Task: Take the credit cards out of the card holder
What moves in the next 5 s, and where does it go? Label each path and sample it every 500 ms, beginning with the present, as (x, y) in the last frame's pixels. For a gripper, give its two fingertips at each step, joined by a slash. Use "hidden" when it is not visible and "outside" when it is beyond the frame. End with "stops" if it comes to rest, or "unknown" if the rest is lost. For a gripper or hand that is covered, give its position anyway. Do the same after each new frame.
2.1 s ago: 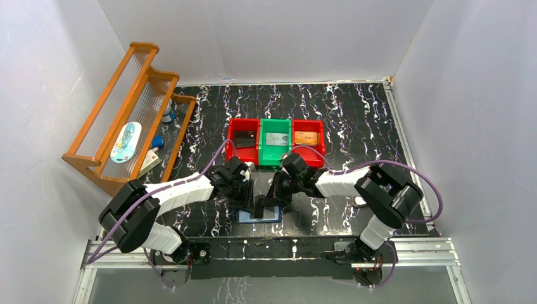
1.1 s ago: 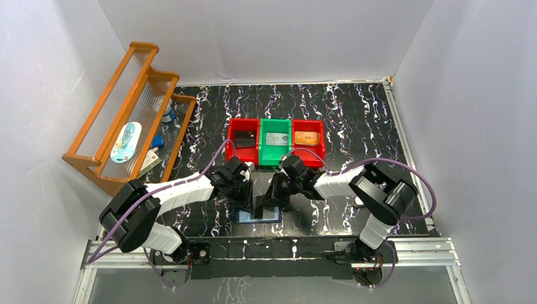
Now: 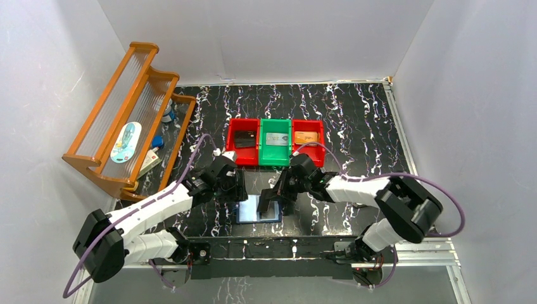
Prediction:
black credit card: (264, 201) (263, 203) (261, 193) (258, 186) (255, 186) (254, 186) (254, 186) (253, 187) (248, 178) (238, 169) (227, 153)
robot's left gripper: (234, 197)/(246, 197) (231, 196)/(247, 195) (231, 183)/(244, 177) (245, 185)/(251, 181) (251, 181)/(252, 180) (252, 182)/(252, 182) (252, 184)/(252, 184) (250, 185)/(250, 185) (242, 174)/(242, 174) (235, 166)/(235, 166) (229, 142)/(229, 142)
robot's right gripper: (267, 198)/(267, 198) (265, 200)/(265, 200) (266, 189)/(267, 189) (260, 183)/(261, 183) (258, 183)/(258, 183) (258, 183)/(258, 183) (259, 183)/(259, 183) (260, 180)/(263, 182) (275, 178)/(284, 184) (283, 178)/(293, 185) (286, 175)/(295, 183)

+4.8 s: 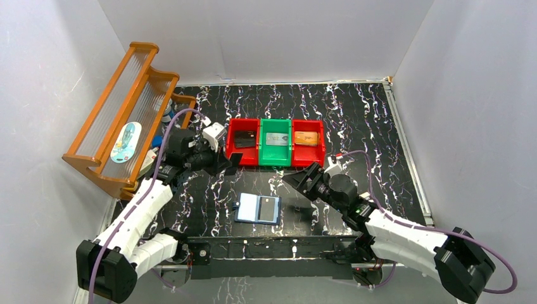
black credit card: (233, 164) (220, 140) (232, 128) (241, 132) (245, 137) stops
robot's left gripper: (231, 162)/(231, 162) (228, 135)/(228, 135) (234, 129)/(234, 129) (245, 130)/(245, 130) (245, 129)/(245, 129) (243, 132)/(244, 136) (243, 127)/(247, 135) (236, 153)/(245, 161) (232, 171)/(249, 173) (243, 180)/(257, 178) (246, 186)/(259, 183)
robot's right gripper: (284, 176)/(293, 184) (286, 174)/(295, 182) (287, 174)/(297, 182) (289, 174)/(300, 183) (291, 173)/(302, 182) (292, 174)/(303, 183) (291, 175)/(302, 185) (284, 181)/(296, 190) (272, 181)/(283, 190) (268, 190)/(276, 195) (265, 197)/(273, 202)

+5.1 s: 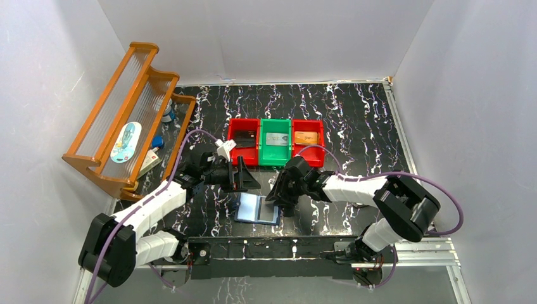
robot's left gripper: (248, 188)/(260, 186) (249, 193)/(260, 190) (250, 197)/(262, 196) (252, 200)/(262, 199) (251, 205)/(260, 203) (253, 209)/(256, 208) (257, 211)/(258, 211) stops

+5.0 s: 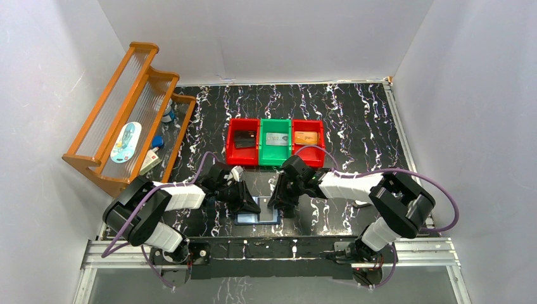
robot's right gripper: (268, 205)/(274, 207) (269, 206)/(271, 207) (268, 204)/(272, 206) (269, 198)/(275, 201) (264, 203)/(270, 206) (262, 205)/(267, 208) (262, 206)/(267, 208) (263, 206)/(267, 208) (263, 205)/(268, 208) (259, 200)/(264, 202) (260, 206)/(265, 209)

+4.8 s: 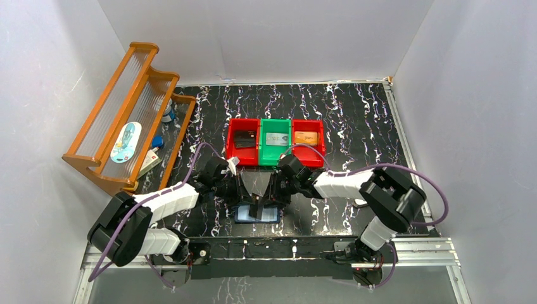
black credit card: (256, 206) (256, 206) (255, 204) (251, 197) (245, 184) (239, 171) (235, 162) hidden hidden hidden hidden
robot's left gripper: (254, 203)/(254, 203) (254, 206)/(256, 206) (254, 206)/(254, 206) (249, 195)/(249, 195) (241, 182)/(241, 182) (234, 169)/(234, 169) (237, 150)/(237, 150) (240, 139)/(240, 139) (244, 131)/(244, 131) (243, 129)/(244, 131) (239, 126)/(243, 138)
robot's right gripper: (260, 204)/(264, 206) (260, 206)/(265, 209) (260, 206)/(265, 209) (262, 197)/(268, 200) (269, 191)/(279, 197) (275, 189)/(285, 195) (277, 187)/(287, 194) (278, 185)/(289, 192) (280, 183)/(291, 191) (283, 185)/(295, 193) (283, 186)/(294, 194)

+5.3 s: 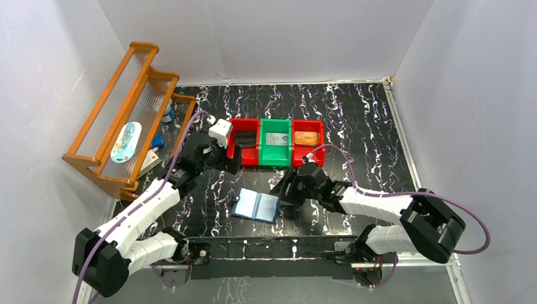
robot's left gripper: (220, 148)/(241, 158) (222, 186)/(242, 186) (230, 199)/(245, 198) (236, 204)/(241, 204) (237, 208)/(240, 208) (239, 208)/(241, 208) (239, 208)/(242, 208) (238, 207)/(240, 206) (232, 200)/(240, 199) (244, 197)/(252, 195) (249, 196)/(257, 195)
robot's right gripper: (271, 192)/(281, 198) (266, 196)/(275, 201) (266, 198)/(275, 203) (266, 201)/(274, 205) (267, 199)/(276, 203) (264, 196)/(275, 201) (261, 195)/(274, 201) (262, 194)/(276, 200) (262, 194)/(276, 200) (264, 195)/(277, 201) (265, 199)/(277, 204)

